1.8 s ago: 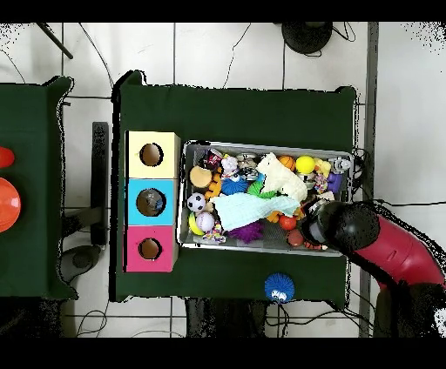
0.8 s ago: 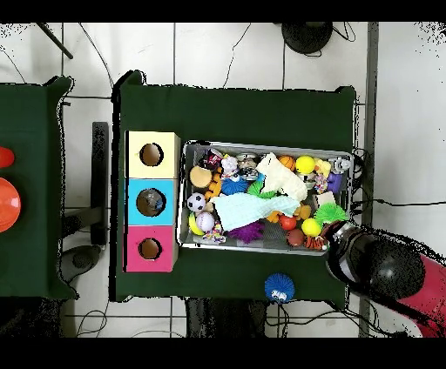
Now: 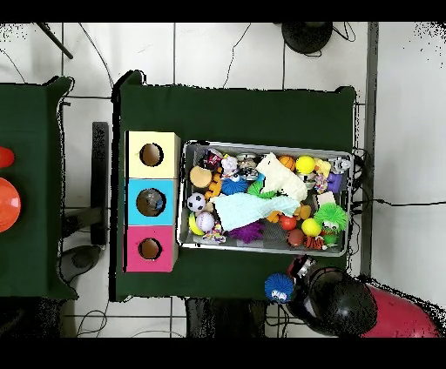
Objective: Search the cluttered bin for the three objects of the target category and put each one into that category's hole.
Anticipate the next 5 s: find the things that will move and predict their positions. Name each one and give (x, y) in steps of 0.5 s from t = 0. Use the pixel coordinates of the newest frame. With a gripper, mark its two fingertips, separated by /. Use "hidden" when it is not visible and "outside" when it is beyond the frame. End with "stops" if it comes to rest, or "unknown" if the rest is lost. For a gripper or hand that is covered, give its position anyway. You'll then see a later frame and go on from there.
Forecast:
blue spiky ball: (279, 288) (279, 288) (279, 288) (279, 288) (279, 288) (283, 288) (285, 290) (287, 286) (287, 275) (286, 266) (286, 267)
robot gripper: (290, 270)/(304, 259) (277, 281)/(290, 273) (263, 290)/(279, 286) (256, 298)/(275, 296) (259, 303)/(281, 301) (269, 306)/(290, 304) (273, 306)/(293, 306) (276, 296)/(295, 298) (277, 282)/(295, 283) (276, 272)/(292, 272) (277, 273)/(291, 272)

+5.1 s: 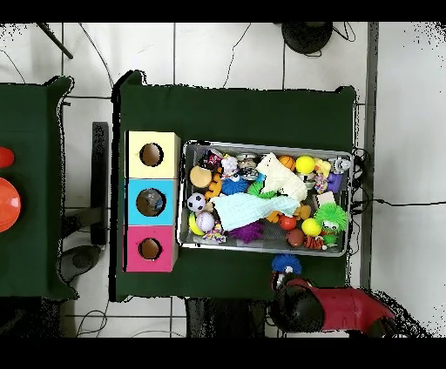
blue spiky ball: (286, 267) (293, 276) (293, 260) (284, 246) (274, 232) (272, 228) (272, 228) (272, 228) (272, 229) stops
robot gripper: (277, 274)/(291, 272) (282, 281)/(295, 278) (281, 266)/(295, 262) (271, 252)/(285, 247) (263, 245)/(279, 241) (256, 239)/(274, 237) (253, 226)/(270, 225) (255, 214)/(272, 213) (262, 208)/(280, 208) (268, 208)/(285, 209) (272, 209)/(289, 210)

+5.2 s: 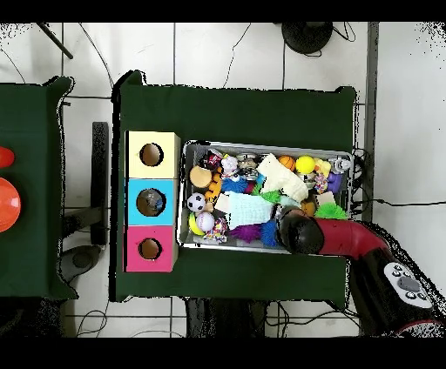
light blue cloth: (261, 209) (261, 209) (261, 209) (261, 210) (259, 211) (259, 211) (259, 211) (259, 210) (261, 211) (256, 209) (243, 206)
orange plush toy: (293, 212) (293, 212) (293, 212) (293, 212) (291, 213) (290, 213) (290, 213) (291, 211) (291, 206) (283, 201) (265, 196)
robot gripper: (275, 210)/(291, 211) (277, 211)/(293, 211) (278, 213)/(294, 212) (274, 216)/(290, 214) (271, 217)/(285, 216) (271, 217)/(281, 216) (271, 217)/(279, 215) (271, 217)/(279, 214) (272, 217)/(280, 214) (263, 211)/(270, 208) (243, 206)/(250, 203)

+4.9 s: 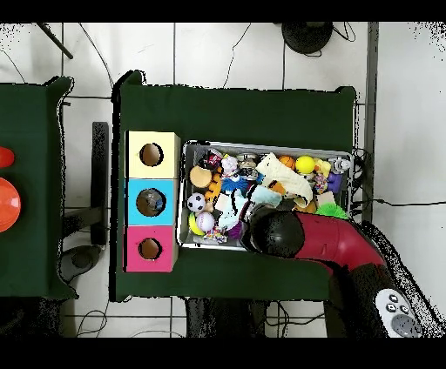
light blue cloth: (247, 206) (226, 205) (216, 206) (217, 206) (221, 204) (225, 204) (230, 205) (236, 206) (238, 205) (239, 205) (217, 204)
orange plush toy: (271, 196) (241, 195) (224, 195) (222, 194) (229, 193) (237, 193) (246, 194) (253, 196) (258, 196) (259, 196) (235, 194)
robot gripper: (248, 206)/(256, 203) (220, 206)/(228, 203) (208, 207)/(216, 204) (208, 206)/(216, 203) (215, 205)/(223, 202) (219, 205)/(227, 203) (223, 207)/(231, 204) (229, 208)/(236, 206) (232, 209)/(239, 207) (229, 210)/(237, 207) (206, 208)/(213, 205)

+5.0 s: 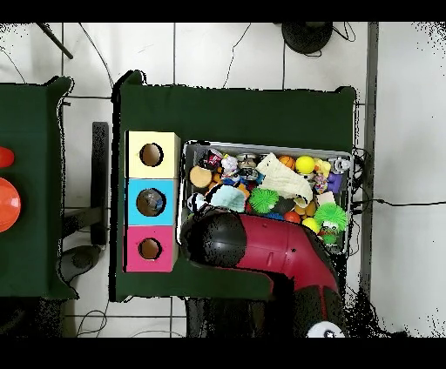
light blue cloth: (217, 204) (213, 202) (216, 205) (215, 207) (217, 206) (220, 206) (230, 207) (246, 209) (266, 210) (279, 209) (281, 210)
orange plush toy: (235, 194) (230, 191) (237, 195) (237, 198) (238, 196) (241, 196) (254, 198) (272, 199) (294, 197) (308, 195) (312, 199)
robot gripper: (206, 208)/(213, 205) (204, 205)/(212, 203) (211, 209)/(219, 207) (211, 212)/(219, 210) (213, 210)/(220, 208) (215, 209)/(222, 207) (228, 209)/(236, 207) (248, 211)/(256, 210) (273, 212)/(281, 211) (290, 210)/(297, 209) (292, 209)/(300, 209)

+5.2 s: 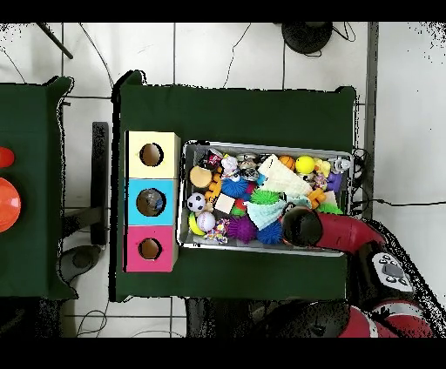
light blue cloth: (279, 212) (285, 210) (300, 218) (298, 219) (282, 214) (274, 211) (269, 213) (272, 211) (270, 206) (270, 203) (272, 202)
orange plush toy: (311, 202) (311, 201) hidden (321, 217) (303, 213) (293, 211) (287, 213) (290, 209) (288, 204) (287, 200) (289, 197)
robot gripper: (289, 210)/(297, 209) (295, 215)/(302, 211) (316, 224)/(323, 220) (313, 229)/(319, 224) (288, 224)/(294, 219) (273, 219)/(279, 215) (264, 219)/(271, 215) (271, 217)/(277, 212) (269, 211)/(276, 207) (267, 205)/(274, 201) (267, 201)/(274, 198)

